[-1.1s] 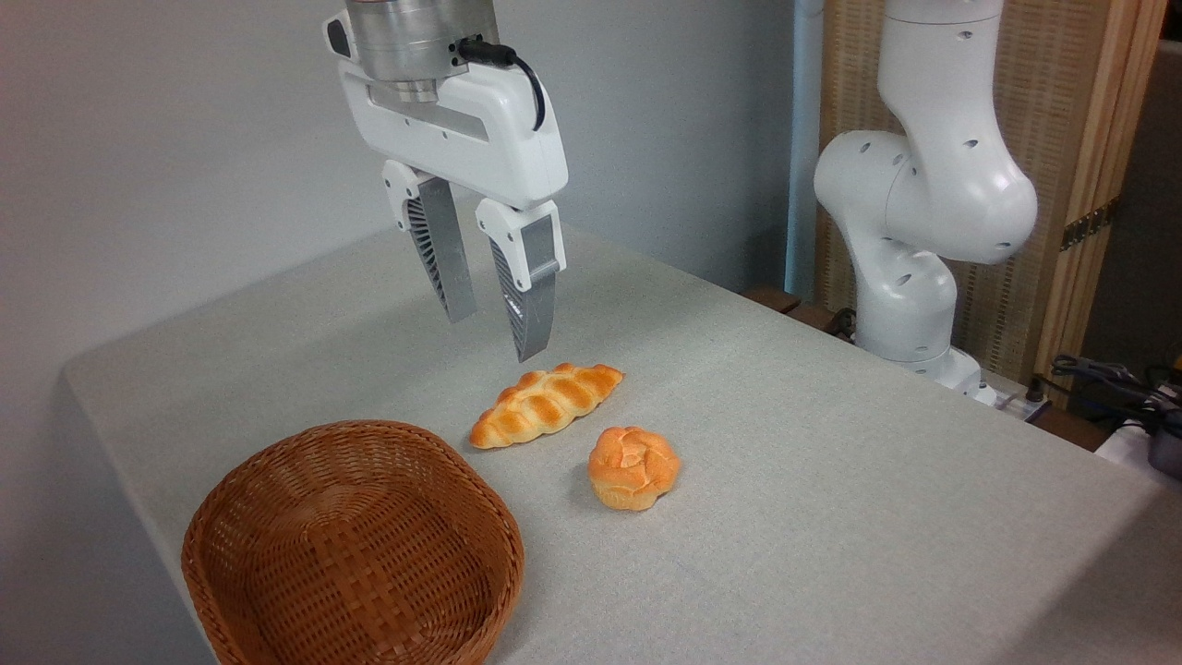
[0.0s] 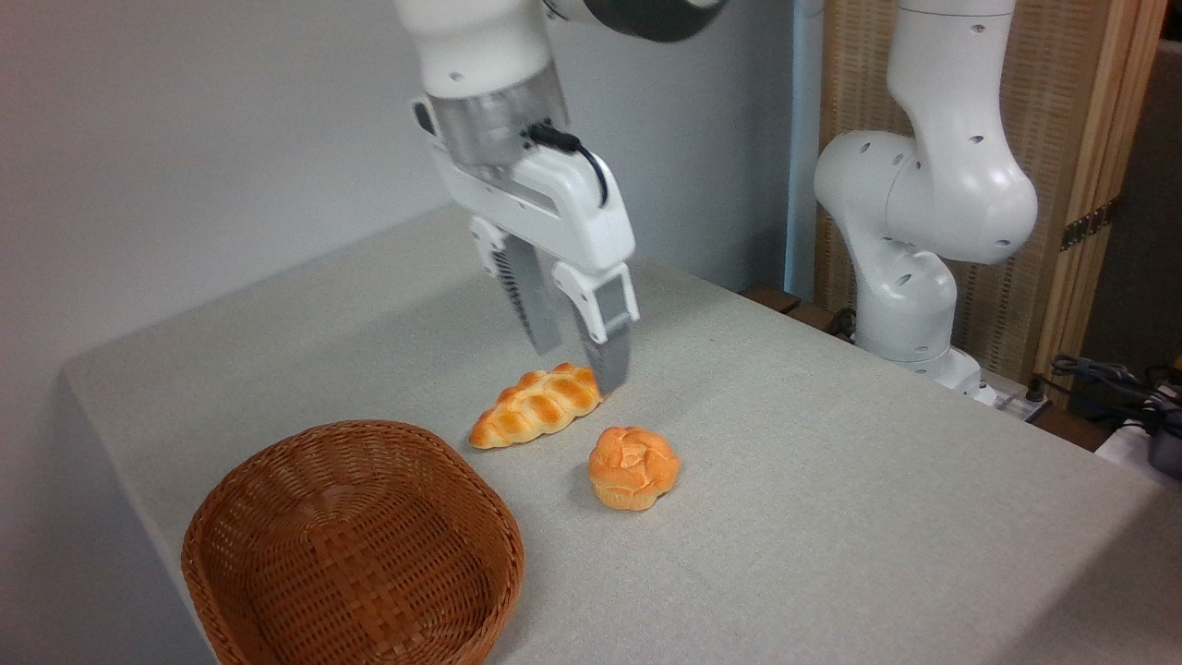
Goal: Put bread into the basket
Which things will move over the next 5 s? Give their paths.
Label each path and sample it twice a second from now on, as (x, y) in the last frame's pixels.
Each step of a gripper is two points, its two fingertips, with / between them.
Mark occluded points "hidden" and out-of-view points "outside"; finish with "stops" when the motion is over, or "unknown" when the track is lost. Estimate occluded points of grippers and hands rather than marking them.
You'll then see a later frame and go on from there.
round orange bread roll: (633, 467) (633, 467) (601, 448) (569, 428) (537, 408) (465, 495) (393, 582) (384, 611) stops
white gripper with grey fingers: (547, 349)/(611, 390) (589, 416)/(641, 460) (563, 406)/(610, 446) (537, 397)/(579, 433) (512, 388)/(549, 419) (447, 480)/(474, 513) (382, 573)/(399, 606) (356, 563)/(395, 610) (375, 377)/(441, 417) (440, 307)/(506, 347) (442, 308)/(510, 349)

